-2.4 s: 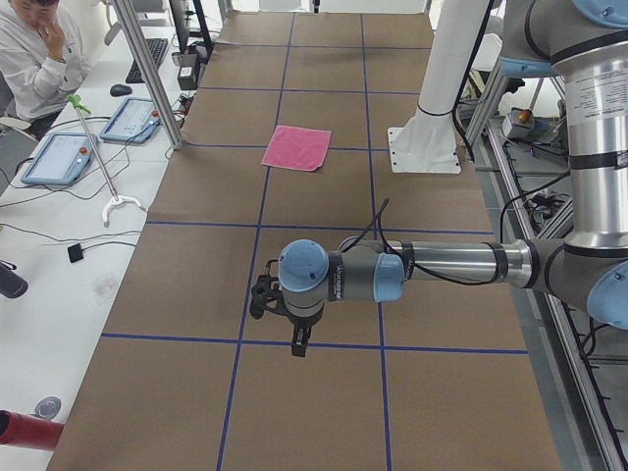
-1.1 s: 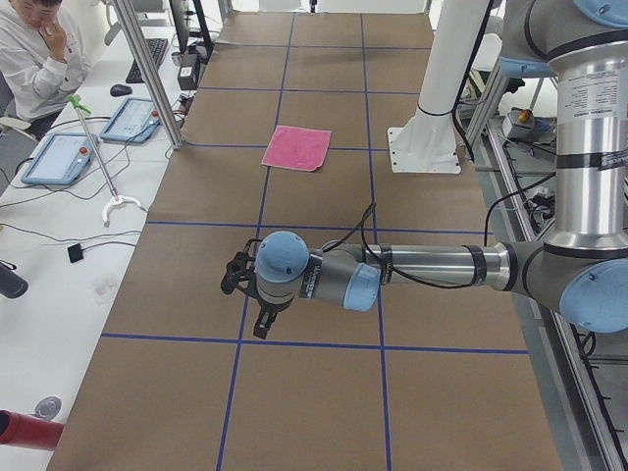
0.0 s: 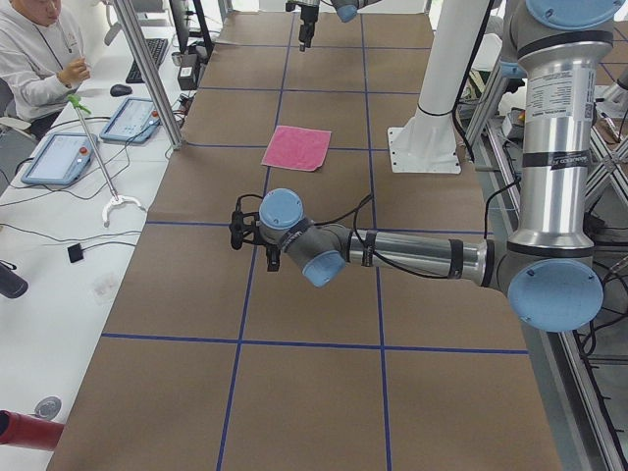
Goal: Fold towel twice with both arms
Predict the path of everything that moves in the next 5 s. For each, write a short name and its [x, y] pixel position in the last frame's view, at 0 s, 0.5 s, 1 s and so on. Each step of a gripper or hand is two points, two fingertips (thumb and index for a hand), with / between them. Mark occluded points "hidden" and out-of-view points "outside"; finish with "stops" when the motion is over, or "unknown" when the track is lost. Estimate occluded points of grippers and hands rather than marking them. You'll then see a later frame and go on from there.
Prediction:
hand on the left: [81, 61]/[89, 67] [116, 79]/[127, 84] [120, 82]/[132, 88] stops
hand on the right: [80, 60]/[86, 64] [114, 78]/[125, 82] [118, 80]/[129, 84] stops
robot's left gripper: [270, 263]/[271, 232] [278, 227]/[273, 200] [289, 191]/[282, 168] [303, 175]/[296, 153] [313, 174]/[307, 155] [321, 172]/[315, 158] [322, 170]/[319, 164] stops
robot's right gripper: [304, 54]/[309, 51] [308, 79]/[317, 78] [314, 100]/[324, 99] [312, 108]/[323, 106] [314, 110]/[324, 108] [315, 111]/[325, 109] [315, 111]/[325, 109] [315, 111]/[325, 109] [315, 111]/[325, 109] [322, 119]/[333, 114] [328, 133]/[340, 128]

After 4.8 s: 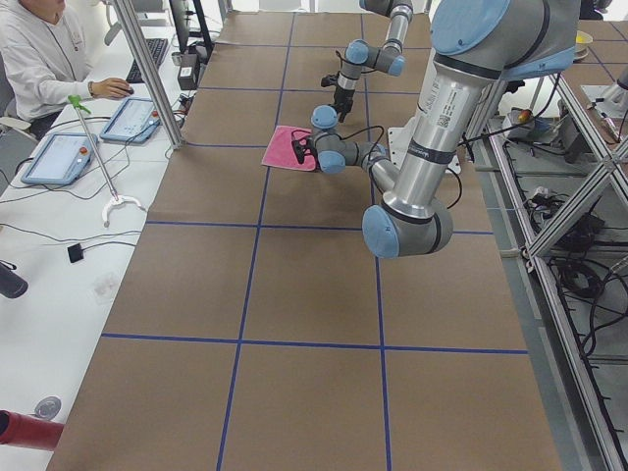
pink and grey towel: [297, 148] [297, 148] [297, 148] [297, 148] [297, 148] [297, 148] [297, 148] [297, 148] [302, 146] [307, 142] [311, 141]
robot's left gripper: [318, 167]/[318, 167] [318, 167]/[318, 167] [318, 167]/[318, 167] [318, 166]/[318, 166] [318, 166]/[318, 165] [318, 166]/[318, 166] [318, 166]/[318, 165] [318, 165]/[318, 165] [318, 163]/[318, 163] [326, 147]/[325, 146] [336, 134]/[336, 133]
robot's right gripper: [328, 130]/[340, 125] [326, 134]/[338, 130] [324, 134]/[336, 132] [323, 133]/[334, 133] [322, 135]/[333, 134] [321, 136]/[332, 136] [324, 136]/[328, 135] [325, 135]/[328, 134] [326, 133]/[326, 133] [330, 119]/[331, 119] [336, 111]/[336, 111]

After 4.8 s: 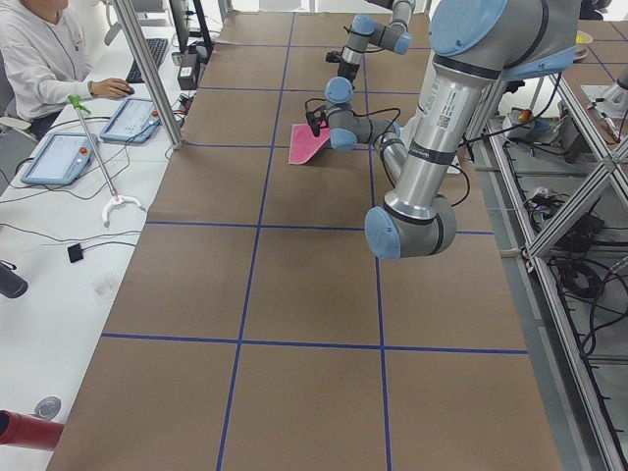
robot's left gripper: [334, 135]/[334, 134] [333, 141]/[333, 141] [323, 149]/[323, 149] [315, 148]/[315, 148] [309, 146]/[309, 146] [305, 149]/[305, 148] [304, 151]/[304, 150] [299, 155]/[293, 143] [299, 155]/[290, 139] [308, 155]/[298, 136] [315, 155]/[306, 137]
robot's right gripper: [335, 111]/[335, 111] [332, 114]/[332, 114] [322, 117]/[322, 117] [315, 117]/[316, 117] [311, 117]/[311, 117] [307, 118]/[307, 118] [304, 119]/[304, 119] [294, 117]/[299, 116] [288, 112]/[301, 108] [285, 102]/[294, 95] [283, 92]/[288, 82]

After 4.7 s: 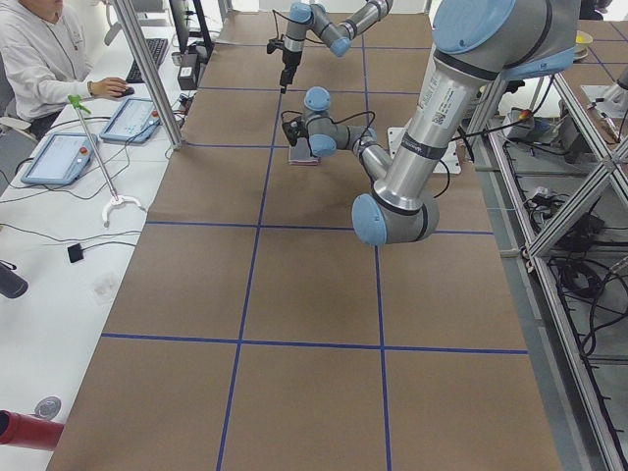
hand on the left: [118, 83]/[128, 88] [118, 83]/[128, 88] [118, 83]/[128, 88] [117, 82]/[126, 87] [115, 80]/[125, 85] [113, 78]/[123, 83] [109, 77]/[119, 81] stops
hand on the right: [115, 79]/[125, 84] [115, 79]/[125, 84] [115, 79]/[125, 84] [114, 78]/[123, 84] [112, 77]/[122, 83] [110, 76]/[120, 82] [107, 75]/[116, 81] stops
robot's left gripper: [312, 154]/[302, 135] [316, 157]/[308, 139] [317, 163]/[310, 148] [319, 164]/[312, 150] [318, 163]/[313, 152] [319, 163]/[313, 152] stops

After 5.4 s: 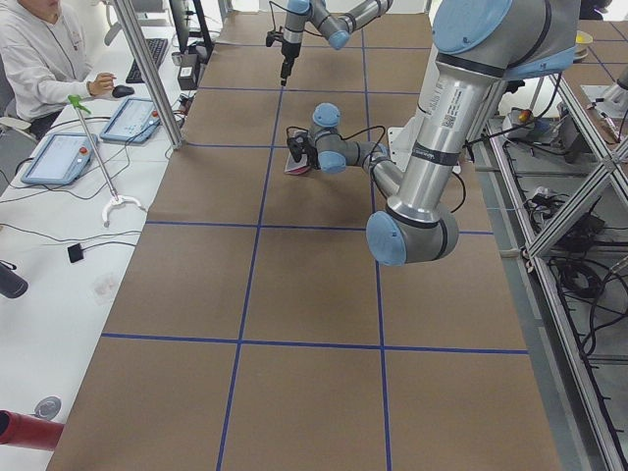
robot's left gripper: [309, 164]/[309, 164] [311, 163]/[311, 163] [310, 148]/[310, 148] [307, 136]/[307, 135] [308, 130]/[308, 130] [311, 128]/[311, 128] [314, 128]/[314, 128] [317, 129]/[317, 128] [317, 129]/[316, 122] [310, 134]/[307, 115] [295, 160]/[296, 142]
robot's right gripper: [285, 88]/[289, 79] [285, 88]/[290, 79] [285, 88]/[290, 79] [285, 87]/[290, 78] [285, 88]/[290, 79] [285, 87]/[289, 78] [285, 87]/[289, 78] [285, 87]/[290, 78] [285, 87]/[290, 78] [283, 84]/[288, 75] [280, 60]/[283, 50]

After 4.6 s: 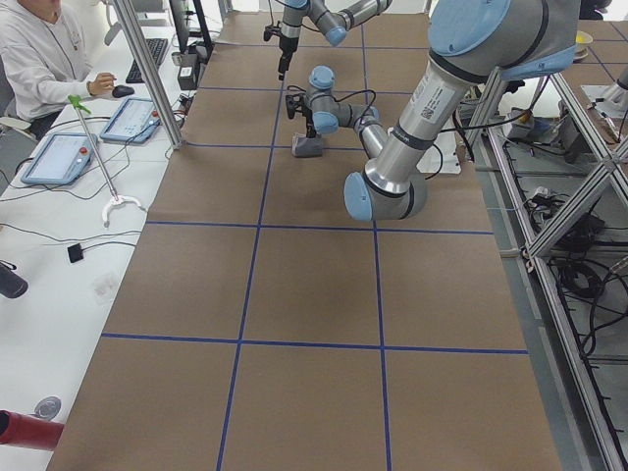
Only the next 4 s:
hand on the left: [105, 76]/[115, 79] [105, 76]/[115, 79] [106, 76]/[115, 79] [106, 76]/[116, 79] [94, 73]/[103, 77] [81, 70]/[89, 75] [75, 69]/[81, 74] outside outside
robot's left gripper: [308, 136]/[305, 116] [294, 165]/[296, 146] [282, 200]/[291, 181] [267, 255]/[282, 230] [268, 294]/[283, 264] [292, 326]/[302, 293] [287, 323]/[297, 290] stops
robot's right gripper: [283, 82]/[287, 73] [280, 56]/[283, 47] [292, 34]/[291, 24] [313, 21]/[311, 12] [316, 11]/[317, 3] stops

